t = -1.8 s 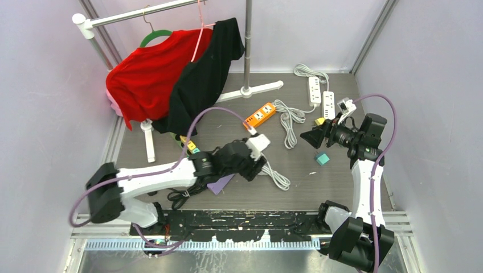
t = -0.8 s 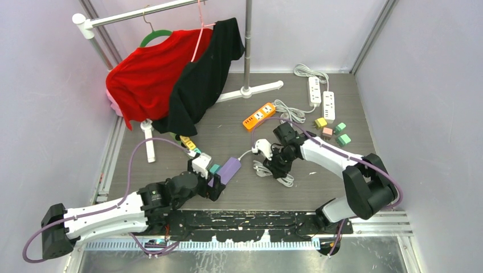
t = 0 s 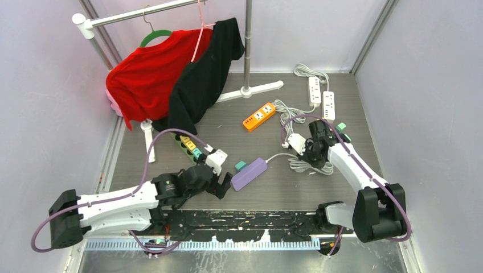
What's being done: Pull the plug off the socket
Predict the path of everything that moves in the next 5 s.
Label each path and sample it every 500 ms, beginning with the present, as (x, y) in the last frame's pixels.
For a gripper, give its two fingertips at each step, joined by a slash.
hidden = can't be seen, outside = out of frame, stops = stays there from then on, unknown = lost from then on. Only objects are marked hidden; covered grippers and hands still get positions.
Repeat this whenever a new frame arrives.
purple power strip: (249, 174) (249, 174) (249, 173) (250, 172) (258, 168) (261, 168) (260, 171) stops
teal plug: (240, 166) (240, 166) (240, 165) hidden (255, 159) (260, 163) (263, 171) stops
coiled grey cord: (311, 167) (311, 167) (310, 167) (309, 161) (309, 150) (317, 155) (326, 159) (325, 159) (323, 160) stops
robot's left gripper: (213, 171)/(230, 184) (227, 171)/(241, 182) (237, 182)/(240, 184) (235, 178)/(239, 183) (245, 170)/(247, 175) (248, 174)/(250, 181) (248, 175)/(255, 190) (248, 189)/(256, 209) (239, 176)/(251, 196) (240, 170)/(251, 190) (248, 172)/(256, 187)
robot's right gripper: (314, 165)/(314, 164) (314, 166)/(314, 164) (313, 166)/(314, 164) (313, 161)/(314, 159) (319, 150)/(321, 148) (316, 155)/(320, 151) (308, 161)/(316, 152) (295, 167)/(301, 151) (279, 181)/(271, 159) (265, 179)/(259, 163) (263, 176)/(260, 169)

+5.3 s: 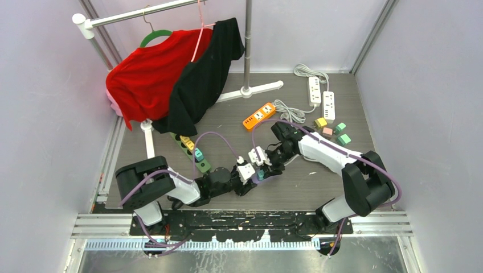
purple power strip: (263, 176) (265, 177) (268, 177) (270, 178) (272, 178) stops
teal plug: (261, 174) (263, 176) (266, 177) (268, 178) (271, 178) (273, 179) (273, 178) (274, 178) (274, 178) (274, 177) (276, 173)
robot's left gripper: (252, 174)/(257, 183) (252, 175)/(257, 184) (255, 176)/(260, 185) (257, 176)/(262, 185) (258, 177)/(263, 186) (262, 177)/(267, 186) stops
robot's right gripper: (263, 178)/(261, 171) (264, 180)/(261, 173) (268, 181)/(265, 175) (270, 179)/(267, 172) (270, 181)/(267, 175) (275, 183)/(271, 177) (275, 179)/(272, 173) (276, 183)/(272, 177) (275, 179)/(272, 173) stops

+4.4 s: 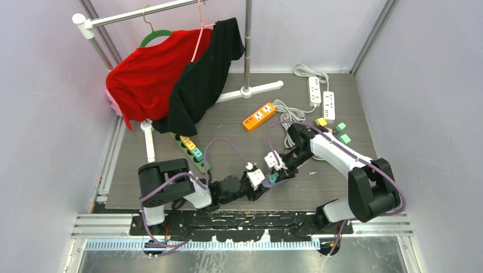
purple power strip: (276, 178) (276, 178) (276, 178) (273, 177) (271, 177) (269, 179) (267, 180) (266, 180) (265, 178) (274, 144) (288, 105)
teal plug: (274, 177) (275, 173) (277, 169) (299, 139) (307, 130) (307, 127) (307, 125) (307, 125) (307, 125) hidden (307, 125)
robot's left gripper: (263, 176)/(268, 186) (263, 176)/(268, 185) (261, 176)/(267, 185) (260, 176)/(266, 185) (258, 176)/(264, 186) (256, 175)/(264, 188) (247, 173)/(259, 189) (218, 175)/(232, 185) (209, 181)/(224, 188) stops
robot's right gripper: (275, 182)/(271, 176) (277, 179)/(274, 173) (278, 173)/(276, 166) (299, 140)/(303, 137) (303, 130)/(313, 132) (295, 140)/(307, 129) (282, 184)/(276, 163) (273, 187)/(265, 167) (271, 185)/(267, 176) (270, 159)/(273, 149) (285, 111)/(295, 109)

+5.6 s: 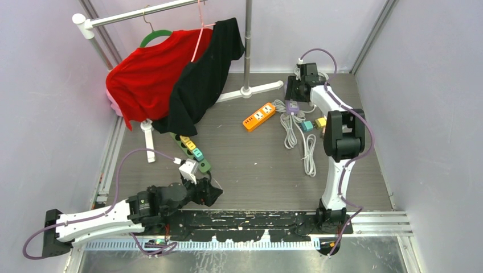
green power strip: (191, 152) (191, 152) (191, 152) (191, 152) (191, 151) (192, 151) (192, 151) (207, 153) (234, 160) (268, 174) (269, 175)
yellow plug: (185, 140) (185, 140) hidden hidden hidden hidden hidden (211, 139) (238, 147) (276, 166) (278, 168)
yellow plug: (191, 146) (191, 146) hidden hidden hidden hidden hidden hidden (234, 155) (266, 171) (268, 173)
teal plug: (197, 153) (197, 153) hidden hidden hidden hidden hidden hidden hidden hidden (257, 178)
coiled black cord: hidden (186, 194) (186, 194) (186, 194) (186, 194) (186, 194) (186, 194) (185, 196) (186, 196) (200, 192) (201, 192)
robot's left gripper: (207, 183)/(222, 190) (207, 171)/(225, 181) (203, 151)/(224, 159) (193, 155)/(209, 150) (185, 164)/(205, 154) (189, 166)/(207, 157) (194, 163)/(204, 159) (200, 167)/(210, 164) (225, 172)/(234, 176) (253, 178)/(256, 188) (245, 174)/(250, 191)
robot's right gripper: (286, 98)/(297, 100) (285, 98)/(305, 99) (288, 116)/(302, 110) (289, 120)/(301, 114) (288, 120)/(300, 115) (287, 121)/(299, 116) (287, 121)/(298, 116) (287, 121)/(298, 116) (287, 121)/(298, 116) (287, 125)/(299, 119) (288, 155)/(294, 137)

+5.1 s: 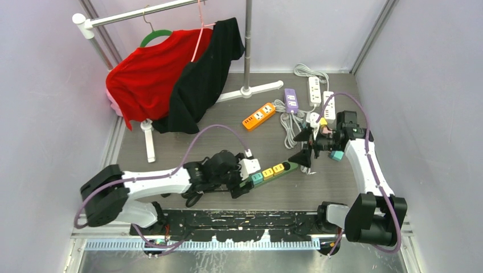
yellow plug: (278, 168) (278, 168) (278, 169) (277, 173) stops
robot's left gripper: (244, 173)/(249, 191) (242, 171)/(251, 192) (255, 169)/(262, 189) (262, 167)/(267, 183) (263, 175)/(266, 184) stops
robot's right gripper: (288, 159)/(293, 140) (284, 178)/(281, 160) (280, 177)/(276, 164) (278, 176)/(276, 170) (275, 180)/(272, 174) stops

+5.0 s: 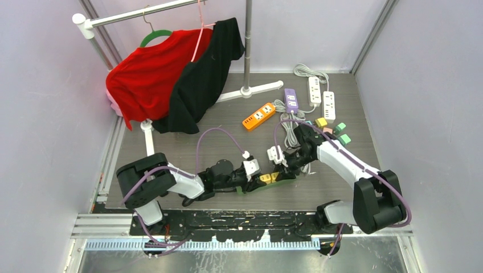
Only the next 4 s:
yellow plug: (276, 176) (278, 177) (278, 174) (278, 174) (281, 161) (282, 148) (277, 145) stops
robot's left gripper: (264, 177)/(266, 182) (265, 177)/(267, 182) (264, 176)/(266, 181) (264, 177)/(266, 182) (264, 177)/(266, 182) (253, 173)/(261, 187) (244, 163)/(253, 179) (229, 172)/(240, 188) (231, 174)/(241, 191)
robot's right gripper: (276, 179)/(274, 173) (278, 181)/(276, 175) (278, 176)/(277, 170) (275, 179)/(273, 173) (281, 171)/(280, 165) (280, 144)/(283, 141) (278, 139)/(286, 137) (277, 142)/(284, 134) (275, 169)/(275, 156)

